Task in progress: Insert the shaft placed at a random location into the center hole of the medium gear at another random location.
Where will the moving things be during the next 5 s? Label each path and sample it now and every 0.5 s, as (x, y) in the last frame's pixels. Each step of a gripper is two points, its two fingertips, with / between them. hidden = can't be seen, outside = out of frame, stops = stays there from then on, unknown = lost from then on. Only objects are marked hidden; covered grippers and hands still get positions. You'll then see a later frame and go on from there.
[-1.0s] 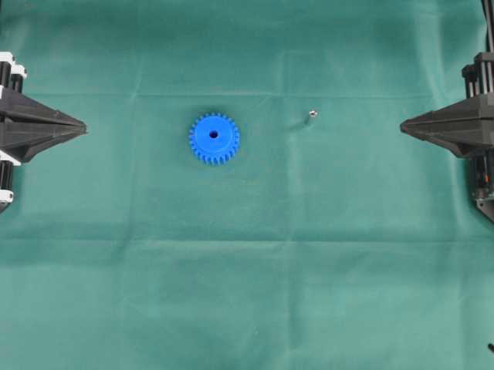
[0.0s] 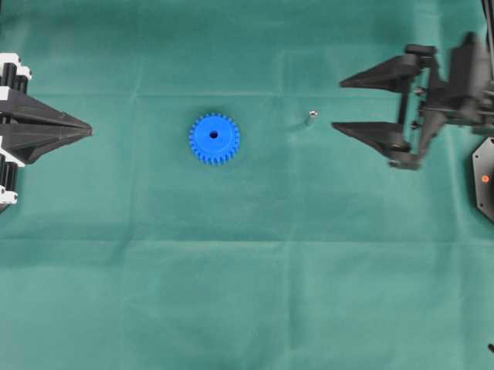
small metal shaft: (311, 118) (311, 118) (311, 118) (310, 118) (309, 106) (303, 106) (233, 120) (211, 125) (211, 126) (211, 127) (212, 115)
robot's left gripper: (66, 113)/(65, 119) (68, 115)/(67, 121) (70, 116)/(69, 122) (73, 118)/(72, 123) stops
robot's right gripper: (330, 127)/(338, 78) (304, 127)/(315, 85) (305, 127)/(313, 97) (308, 118)/(310, 111) (307, 102)/(309, 95) (298, 107)/(299, 100) (226, 119)/(227, 112) (203, 123)/(204, 116) (203, 127)/(204, 120) (201, 127)/(202, 120) (206, 114)/(207, 107)

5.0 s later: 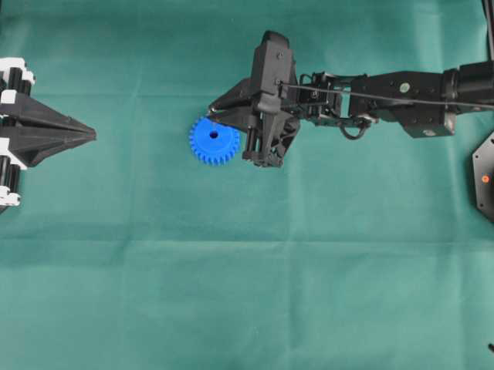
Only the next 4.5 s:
small metal shaft: (212, 115) (211, 125) (212, 131) (213, 134) stops
robot's right gripper: (206, 114)/(207, 107) (204, 124)/(206, 117) (206, 131)/(207, 125) (207, 134)/(208, 127) (204, 154)/(210, 114) (205, 140)/(212, 102) (216, 141)/(222, 102) (251, 146)/(257, 107) (257, 146)/(263, 107) (257, 146)/(263, 107)

